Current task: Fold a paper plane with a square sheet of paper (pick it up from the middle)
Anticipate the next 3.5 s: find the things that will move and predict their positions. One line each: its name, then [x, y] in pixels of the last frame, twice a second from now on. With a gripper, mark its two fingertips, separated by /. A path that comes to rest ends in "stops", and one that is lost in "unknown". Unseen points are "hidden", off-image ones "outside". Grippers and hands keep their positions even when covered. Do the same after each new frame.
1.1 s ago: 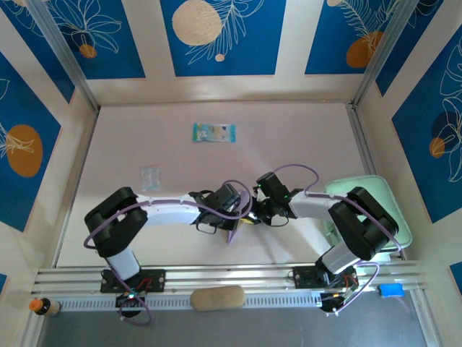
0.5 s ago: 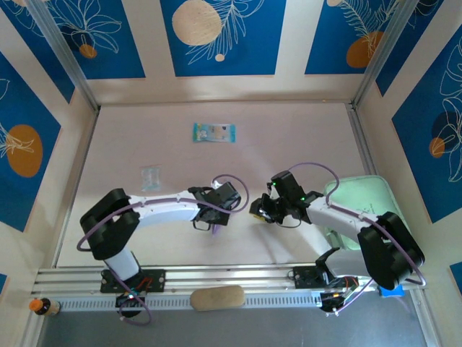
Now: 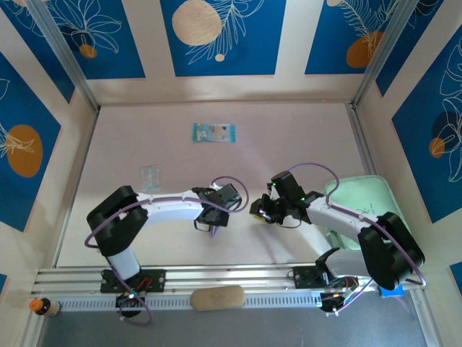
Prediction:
robot's left gripper: [215, 218]/[217, 218] [215, 216]/[221, 217] [215, 215]/[225, 215] [209, 210]/[224, 209] [174, 190]/[197, 187] [122, 180]/[148, 174] [136, 171]/[161, 172] [132, 166]/[157, 166]
robot's right gripper: [251, 212]/[256, 215] [251, 213]/[256, 215] [256, 213]/[260, 216] [271, 200]/[277, 203] [300, 176]/[313, 180] [296, 167]/[309, 167] [290, 163]/[313, 162] [290, 163]/[313, 162]

